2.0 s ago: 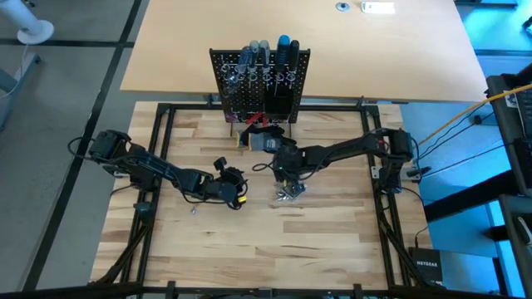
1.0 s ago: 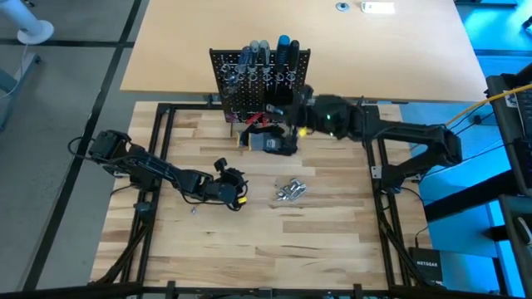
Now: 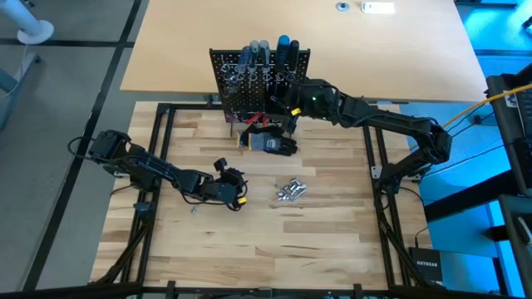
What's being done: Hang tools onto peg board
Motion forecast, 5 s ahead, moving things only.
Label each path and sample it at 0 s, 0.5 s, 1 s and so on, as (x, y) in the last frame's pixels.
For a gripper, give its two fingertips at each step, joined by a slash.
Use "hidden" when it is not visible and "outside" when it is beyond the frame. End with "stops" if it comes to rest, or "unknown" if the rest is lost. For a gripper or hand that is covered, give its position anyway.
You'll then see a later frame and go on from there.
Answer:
short chrome socket: (282, 197) (282, 197) (282, 197) (282, 197) (282, 197) hidden hidden hidden hidden (272, 252) (270, 270)
short chrome socket: (285, 189) (285, 189) (285, 189) (285, 189) (285, 189) hidden hidden hidden hidden (263, 173) hidden
short chrome socket: (280, 194) (280, 194) (280, 194) (280, 194) (280, 194) (280, 194) (280, 194) (279, 194) (279, 194) (276, 194) (265, 199)
robot's right gripper: (278, 103)/(279, 101) (277, 105)/(282, 96) (277, 141)/(278, 130) (287, 179)/(287, 169) (292, 200)/(293, 190) (291, 204)/(293, 195) (290, 200)/(292, 191) (290, 198)/(290, 194) (290, 195)/(290, 194) (291, 202)/(292, 199) (311, 221)/(311, 217)

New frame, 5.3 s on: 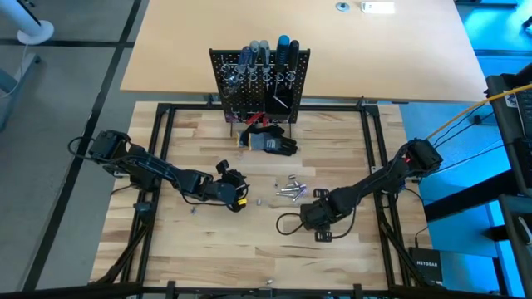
short chrome socket: (269, 282) (269, 278) (267, 277) (266, 275) (264, 272) stops
short chrome socket: hidden (229, 149) (218, 143) (207, 137) (197, 131) (188, 126) (180, 122) (175, 120) stops
short chrome socket: (258, 202) hidden hidden hidden hidden hidden hidden (175, 195) (165, 194) stops
robot's right gripper: (315, 224)/(315, 216) (311, 225)/(312, 213) (311, 224)/(312, 212) (306, 216)/(308, 204) (304, 228)/(307, 217) (305, 225)/(307, 216) (307, 219)/(308, 217) (304, 216)/(304, 213) (281, 159)/(282, 156) (274, 101)/(275, 98) (277, 98)/(280, 95)

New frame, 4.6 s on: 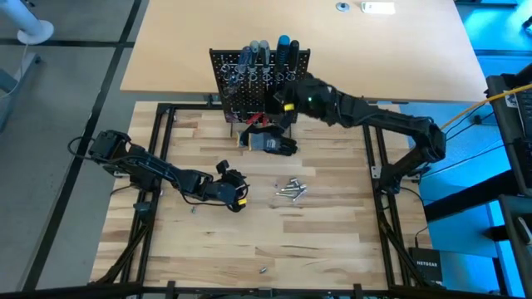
long chrome socket: (298, 195) (298, 195) (298, 195) (298, 195) (298, 195) hidden hidden hidden hidden hidden (279, 102)
robot's right gripper: (276, 97)/(278, 94) (277, 100)/(281, 95) (278, 107)/(285, 96) (302, 146)/(306, 133) (304, 178)/(306, 166) (306, 198)/(304, 187) (303, 203)/(300, 192) (301, 196)/(300, 192) (298, 190)/(297, 187) (280, 155)/(280, 152) (282, 101)/(283, 99)

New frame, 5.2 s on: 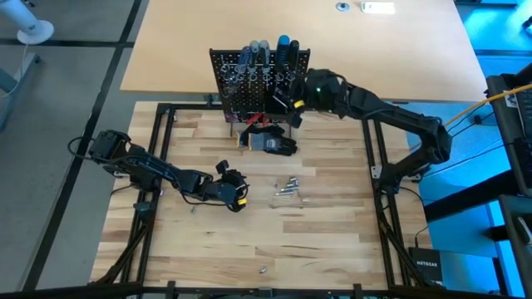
short chrome socket: (304, 200) (307, 209) (308, 220) (309, 234) hidden hidden hidden hidden hidden hidden hidden
robot's left gripper: (246, 178)/(249, 184) (246, 178)/(249, 184) (246, 178)/(249, 184) (246, 179)/(249, 185) (246, 184)/(249, 190) (245, 188)/(249, 194) stops
robot's right gripper: (283, 97)/(284, 94) (282, 103)/(286, 96) (302, 167)/(302, 156) (316, 230)/(314, 219) (312, 251)/(310, 241) (313, 259)/(311, 249) (311, 248)/(311, 245) (297, 221)/(296, 217) (273, 145)/(274, 140) (277, 100)/(279, 96) (278, 98)/(282, 91)

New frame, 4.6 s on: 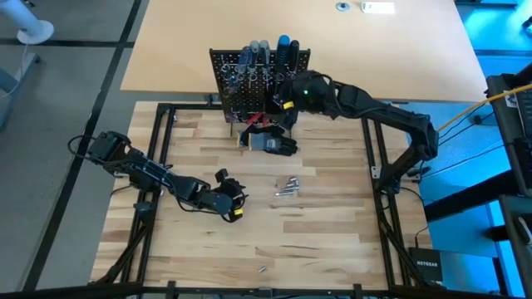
robot's right gripper: (277, 100)/(279, 96) (277, 99)/(283, 90) (281, 117)/(287, 104) (290, 171)/(291, 156) (289, 203)/(288, 188) (290, 207)/(289, 194) (285, 203)/(285, 191) (284, 202)/(284, 194) (285, 201)/(285, 197) (286, 199)/(286, 197) (285, 184)/(285, 182)

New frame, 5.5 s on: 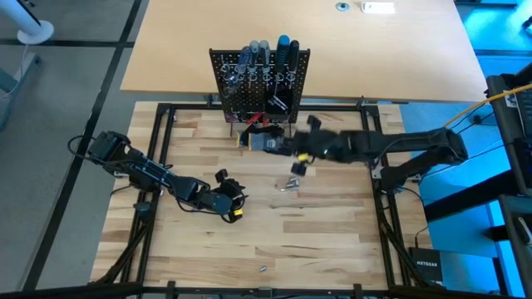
robot's right gripper: (284, 145)/(285, 142) (281, 99)/(283, 97) (278, 101)/(282, 97) (268, 133)/(271, 123) (272, 180)/(273, 170) (275, 188)/(275, 178) (277, 188)/(278, 179) (276, 187)/(276, 184) (274, 181)/(274, 177) (271, 134)/(272, 130) (278, 99)/(281, 96)

